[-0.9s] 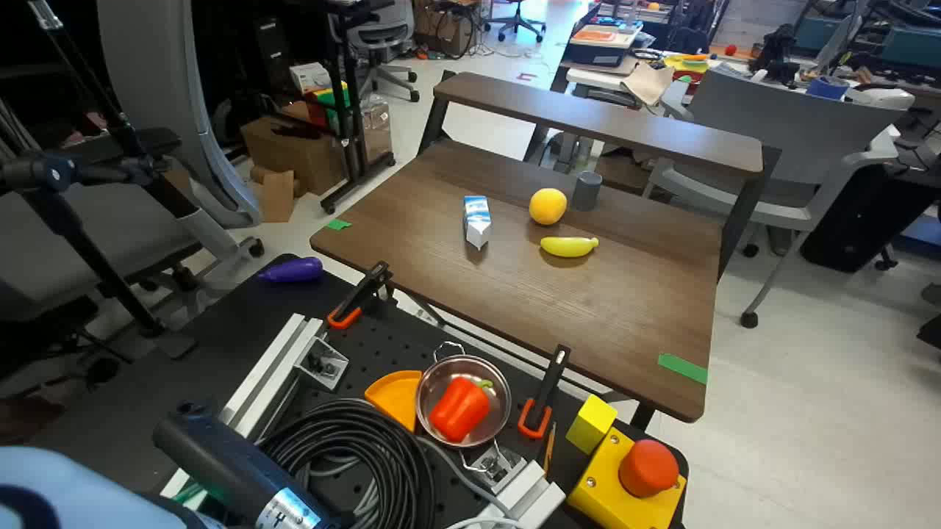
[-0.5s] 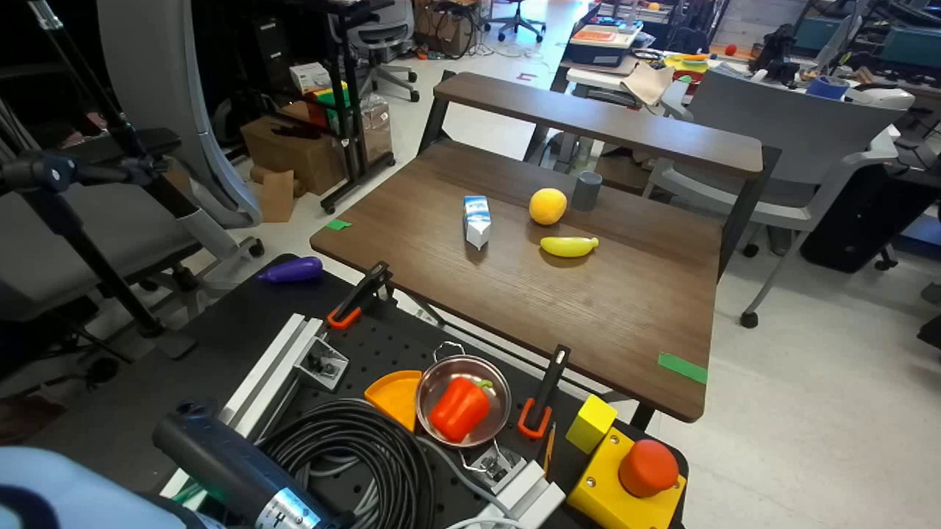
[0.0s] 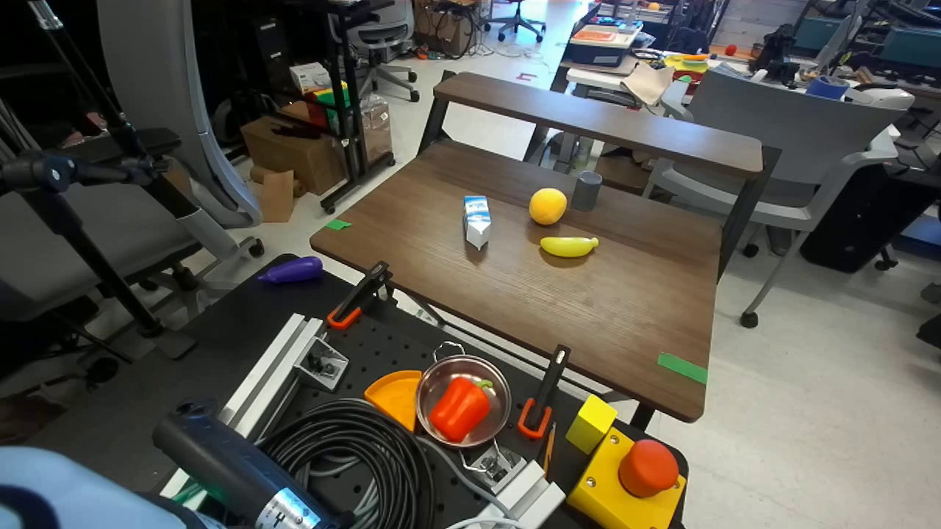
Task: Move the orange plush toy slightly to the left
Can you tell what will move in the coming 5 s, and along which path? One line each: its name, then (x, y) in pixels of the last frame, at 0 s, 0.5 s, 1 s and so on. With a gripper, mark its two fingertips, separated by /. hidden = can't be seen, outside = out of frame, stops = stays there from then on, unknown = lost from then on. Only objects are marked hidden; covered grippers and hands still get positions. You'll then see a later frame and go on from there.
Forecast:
gripper: outside outside outside outside outside (712, 24)/(613, 19) (612, 113)/(547, 105) (598, 169)/(544, 157) (581, 195)/(531, 183) (573, 204)/(525, 194) (568, 214)/(535, 208)

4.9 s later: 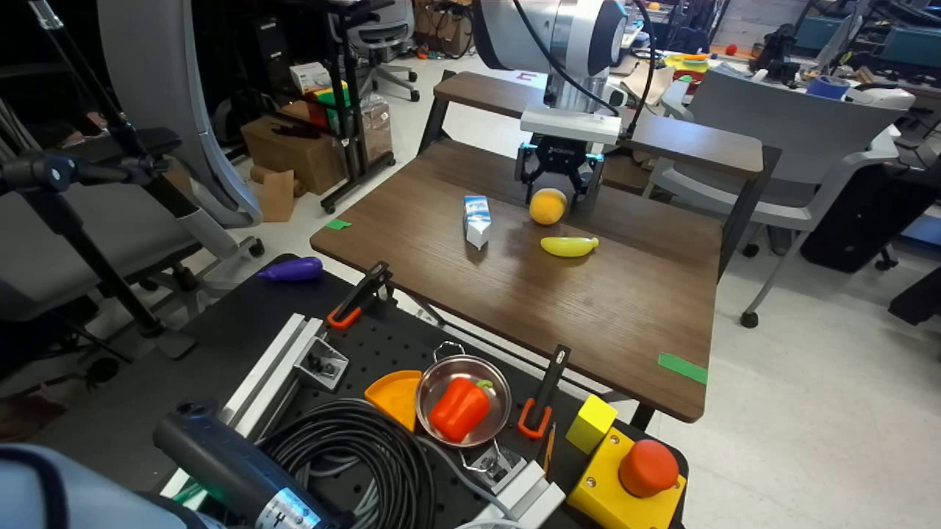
orange plush ball: (547, 206) (551, 203) (539, 186) (516, 173) (470, 189) (462, 193) (455, 197) (450, 201) stops
gripper: (571, 211)/(531, 204) (561, 210)/(545, 208) (554, 183)/(542, 182) (524, 176)/(511, 176) (474, 193)/(461, 195) (453, 202)/(440, 205) (456, 202)/(443, 204) (470, 199)/(434, 205) (477, 189)/(430, 197) (482, 160)/(433, 170) (526, 158)/(472, 171)

